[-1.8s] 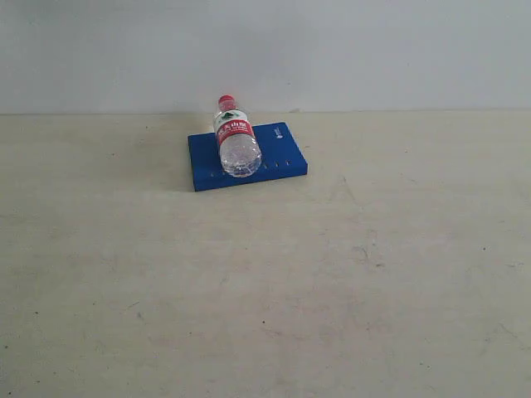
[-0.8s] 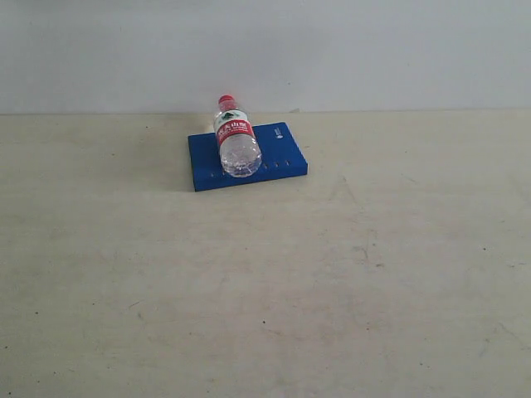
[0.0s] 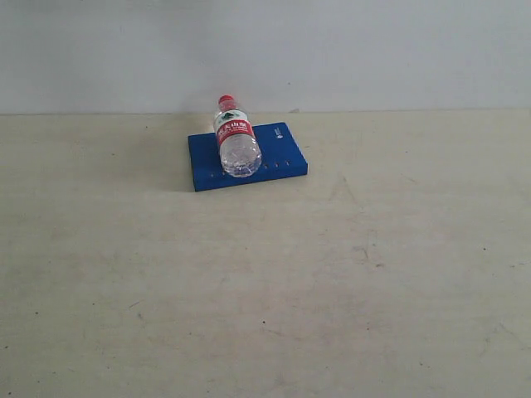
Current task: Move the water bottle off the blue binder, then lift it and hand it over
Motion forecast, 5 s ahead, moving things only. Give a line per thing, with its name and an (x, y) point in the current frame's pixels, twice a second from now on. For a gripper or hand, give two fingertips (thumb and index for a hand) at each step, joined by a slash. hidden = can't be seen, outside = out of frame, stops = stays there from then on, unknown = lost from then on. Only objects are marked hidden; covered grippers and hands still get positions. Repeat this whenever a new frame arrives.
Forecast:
clear water bottle with red cap and label: (236, 137) (236, 137) (236, 137) (227, 140) (240, 152) (286, 162) (332, 172) (372, 186) (369, 188) (367, 189) (373, 133)
blue binder: (247, 156) (247, 156) (247, 156) (247, 156) (256, 163) (257, 163) stops
robot's right gripper: outside (284, 164)/(309, 151) (213, 67)/(254, 83) (217, 151)/(247, 157) (241, 171)/(271, 169) (381, 218)/(409, 208) (395, 243)/(422, 231) (360, 222)/(400, 203) (343, 172)/(389, 157) (325, 174)/(356, 174) (331, 127)/(359, 125)

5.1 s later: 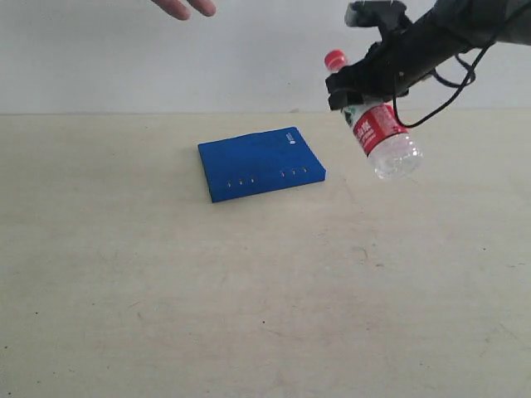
clear water bottle with red cap and label: (375, 119) (382, 93) (434, 174) (464, 231) (462, 253) (454, 222) (444, 179) (435, 135) (441, 134) (447, 134) (448, 134)
human hand: (222, 0)/(221, 0) (231, 0)/(229, 0) (248, 0)/(243, 2) (272, 0)/(267, 10) (310, 1)/(304, 27) (308, 1)/(302, 24) (296, 1)/(290, 18) (284, 0)/(278, 11) (284, 0)/(279, 19) (272, 0)/(268, 17) (250, 0)/(247, 15)
robot's right gripper: (335, 102)/(364, 98) (348, 77)/(379, 68) (410, 86)/(440, 72) (406, 244)/(430, 229) (387, 215)/(417, 200) (379, 231)/(399, 220) (397, 125)/(421, 113) (413, 81)/(435, 72) (402, 86)/(445, 69) outside (268, 151)/(269, 151)

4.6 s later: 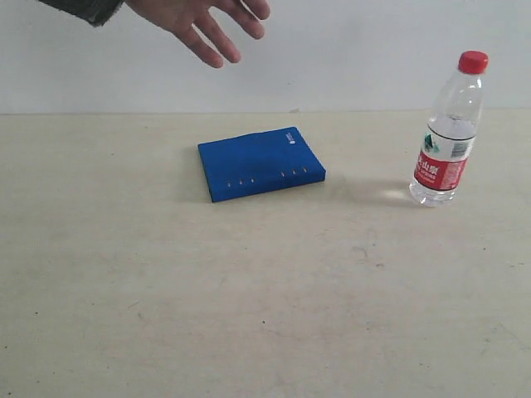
blue binder: (261, 163) (261, 163) (261, 163) (261, 163) (261, 163) (247, 185) (250, 191) (244, 209) (225, 244) (221, 251) (221, 251)
human hand: (269, 0)/(265, 16) (246, 0)/(242, 14) (223, 0)/(218, 13) (200, 0)/(195, 12) (192, 0)/(186, 16) (184, 0)/(183, 23) (183, 3)/(177, 33) (181, 4)/(172, 42) (176, 5)/(168, 51) (161, 39)/(151, 79) (155, 22)/(146, 61)
robot's right gripper: outside (253, 181)/(253, 181) (262, 160)/(286, 142) (248, 140)/(275, 132) (288, 149)/(298, 150) (289, 194)/(290, 194) (279, 161)/(279, 161) (280, 154)/(280, 154) (273, 205)/(274, 204) (263, 190)/(263, 190) (261, 218)/(261, 218)

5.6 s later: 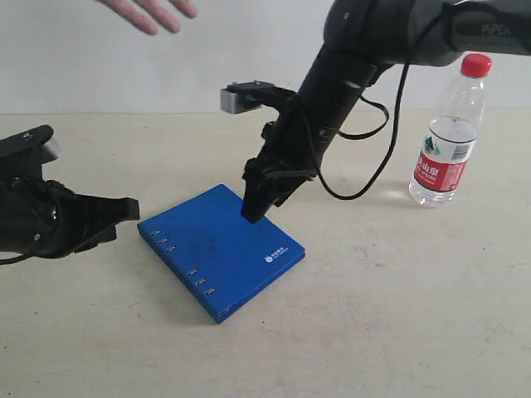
blue binder: (221, 251) (220, 252) (218, 254) (217, 256) (222, 260) (223, 260) (217, 254) (204, 257) (192, 264) (214, 256) (258, 243)
human hand: (202, 0)/(201, 0) (232, 0)/(231, 0) outside outside outside (237, 0)/(236, 0) (230, 0)/(229, 0) (222, 0)/(220, 0) (217, 0)/(214, 0) (221, 0)/(219, 0) (224, 0)/(222, 0)
robot's left gripper: (110, 230)/(114, 229) (148, 254)/(181, 247) (149, 258)/(191, 246) (150, 253)/(191, 249) (152, 241)/(193, 242) (156, 236)/(194, 224) (154, 237)/(191, 226) (152, 232)/(190, 226) (152, 231)/(190, 225) (126, 246)/(163, 232) (178, 247)/(206, 230)
robot's right gripper: (249, 216)/(272, 201) (262, 222)/(285, 217) (247, 226)/(267, 223) (245, 215)/(252, 215) (223, 193)/(237, 197) (249, 233)/(279, 235) (229, 228)/(254, 236) (217, 194)/(245, 205) (214, 250)/(218, 251) (274, 228)/(275, 228) (274, 166)/(274, 166)

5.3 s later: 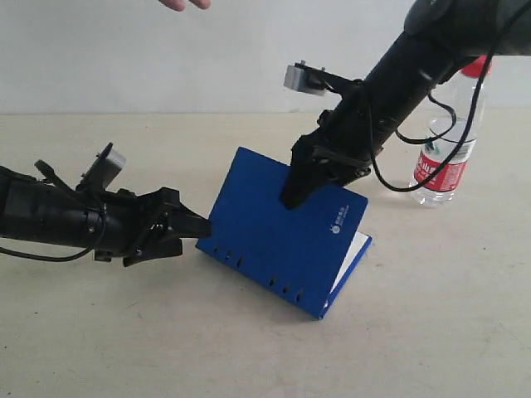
blue binder: (285, 235) (287, 243) (288, 251) (273, 276) (263, 281) (254, 286) (246, 292) (245, 299) (252, 298) stops
human hand: (226, 0)/(224, 0) (237, 0)/(236, 0) (249, 0)/(248, 0) (249, 0)/(247, 0) (244, 0)/(242, 0) (239, 0)/(238, 0) (238, 0)/(236, 0) (246, 0)/(245, 4) (234, 0)/(239, 15) (219, 4)/(235, 31) (219, 3)/(236, 32)
robot's left gripper: (182, 247)/(210, 229) (182, 267)/(210, 249) (179, 273)/(207, 255) (178, 274)/(206, 256) (155, 268)/(172, 258) (156, 304)/(183, 285) (155, 298)/(183, 280) (193, 289)/(218, 270) (198, 275)/(222, 257) (175, 277)/(204, 261) (174, 274)/(203, 259)
robot's right gripper: (286, 201)/(311, 197) (292, 188)/(325, 175) (330, 202)/(331, 202) (301, 259)/(302, 259) (346, 231)/(347, 231) (323, 231)/(324, 231) (333, 301)/(333, 301) (271, 329)/(272, 328) (363, 270)/(364, 270) (342, 257)/(343, 257) (325, 290)/(326, 289)

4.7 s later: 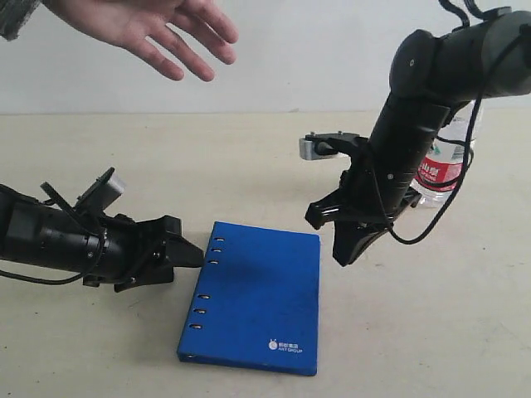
blue binder: (256, 298) (256, 298) (256, 298) (255, 297) (256, 294) (267, 287) (274, 289) (286, 293) (301, 286) stops
human hand: (212, 7)/(234, 39) (224, 0)/(237, 27) (229, 1)/(247, 26) (216, 3)/(237, 38) (220, 1)/(229, 45) (211, 2)/(221, 45) (209, 0)/(223, 33) (216, 0)/(233, 28) (212, 0)/(229, 28) (210, 0)/(226, 30) (209, 0)/(224, 31)
robot's left gripper: (174, 274)/(203, 259) (178, 277)/(206, 261) (198, 288)/(222, 269) (198, 287)/(222, 268) (200, 286)/(224, 270) (220, 267)/(237, 257) (227, 270)/(244, 260) (234, 286)/(249, 279) (238, 286)/(252, 280) (228, 290)/(250, 279) (228, 290)/(250, 279)
robot's right gripper: (340, 260)/(341, 260) (325, 296)/(326, 296) (324, 295)/(325, 295) (333, 293)/(334, 293) (317, 287)/(318, 287) (326, 288)/(326, 288) (330, 289)/(331, 288) (340, 266)/(340, 266) (355, 234)/(356, 234) (343, 280)/(375, 270) (327, 288)/(352, 281)

